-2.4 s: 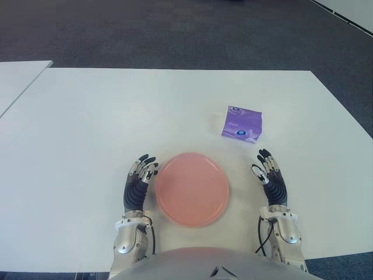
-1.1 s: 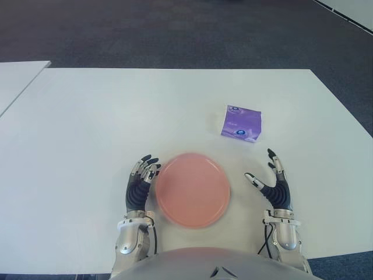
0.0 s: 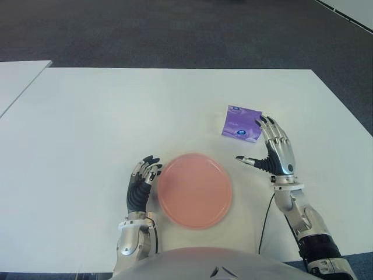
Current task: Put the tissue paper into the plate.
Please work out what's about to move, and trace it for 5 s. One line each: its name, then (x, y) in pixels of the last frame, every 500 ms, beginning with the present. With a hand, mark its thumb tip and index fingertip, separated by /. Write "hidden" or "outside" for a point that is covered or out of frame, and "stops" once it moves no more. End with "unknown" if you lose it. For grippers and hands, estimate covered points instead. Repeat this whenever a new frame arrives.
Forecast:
right robot hand: (236, 157)/(256, 121) (229, 155)/(245, 119) (226, 152)/(240, 117) (225, 149)/(239, 116) (225, 145)/(237, 113) (226, 142)/(238, 110) (226, 138)/(238, 107) (227, 135)/(238, 105) (227, 132)/(239, 103) stops

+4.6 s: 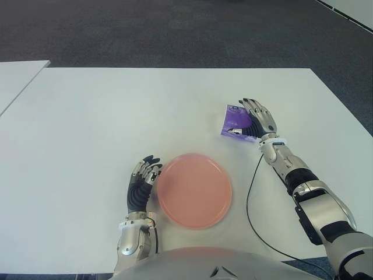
left robot hand: (160, 166)/(153, 156) (160, 166)/(153, 156) (160, 166)/(153, 156) (160, 166)/(153, 156) (161, 166)/(154, 155) (159, 166)/(152, 156) (154, 168)/(149, 157) (149, 169)/(145, 159) (143, 175)/(141, 165) (138, 183)/(137, 172) (135, 187)/(135, 177)
right robot hand: (228, 131)/(239, 101) (226, 131)/(236, 103) (225, 131)/(235, 103) (224, 132)/(235, 104) (223, 133)/(235, 106) (222, 134)/(234, 108) (221, 135)/(233, 108) (221, 135)/(231, 109) (219, 135)/(230, 109) stops

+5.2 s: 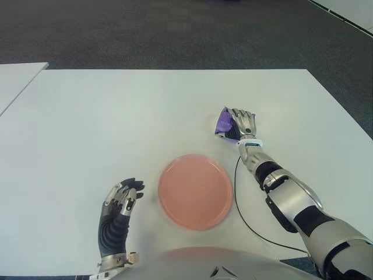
purple tissue pack: (235, 125) (235, 125) (235, 125) (237, 124) (238, 122) (235, 116) (232, 117) (229, 124) (226, 131) (222, 145) (217, 164)
left robot hand: (134, 189)/(134, 179) (132, 189)/(132, 179) (131, 184)/(130, 174) (134, 168)/(131, 159) (141, 162)/(134, 153) (141, 160)/(134, 149) (142, 160)/(135, 148) (143, 162)/(136, 150) (144, 164)/(138, 152) (145, 164)/(139, 152) (147, 162)/(141, 151)
right robot hand: (217, 134)/(227, 109) (216, 135)/(226, 110) (216, 135)/(226, 110) (218, 135)/(226, 109) (222, 135)/(227, 108) (224, 128)/(228, 100) (224, 131)/(226, 101) (224, 141)/(222, 108) (223, 150)/(218, 115) (224, 166)/(213, 130) (226, 187)/(208, 150)

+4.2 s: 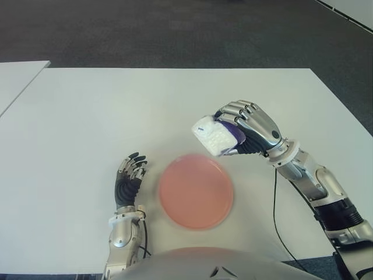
purple tissue pack: (224, 134) (220, 153) (215, 172) (210, 192) (205, 189) (200, 187) (202, 190) (206, 189) stops
left robot hand: (144, 164)/(138, 153) (146, 163)/(140, 151) (148, 162)/(142, 150) (149, 160)/(142, 149) (150, 160)/(143, 148) (150, 160)/(143, 148) (150, 160)/(142, 147) (152, 161)/(142, 147) (152, 160)/(144, 147) stops
right robot hand: (223, 154)/(216, 117) (225, 174)/(211, 138) (226, 195)/(206, 158) (220, 216)/(198, 180) (213, 213)/(192, 179) (206, 211)/(186, 178) (199, 219)/(178, 176) (202, 215)/(180, 164) (204, 206)/(184, 154) (206, 198)/(189, 144) (227, 164)/(221, 114)

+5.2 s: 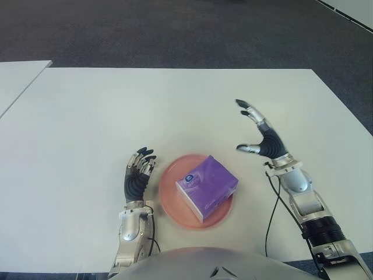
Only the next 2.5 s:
left robot hand: (153, 160)/(146, 148) (150, 164)/(140, 150) (147, 167)/(134, 153) (146, 170)/(134, 157) (145, 171)/(137, 159) (145, 171)/(138, 160)
right robot hand: (237, 148)/(236, 100) (239, 154)/(239, 118) (240, 160)/(242, 135) (240, 155)/(240, 136) (244, 149)/(240, 131) (246, 146)/(242, 129)

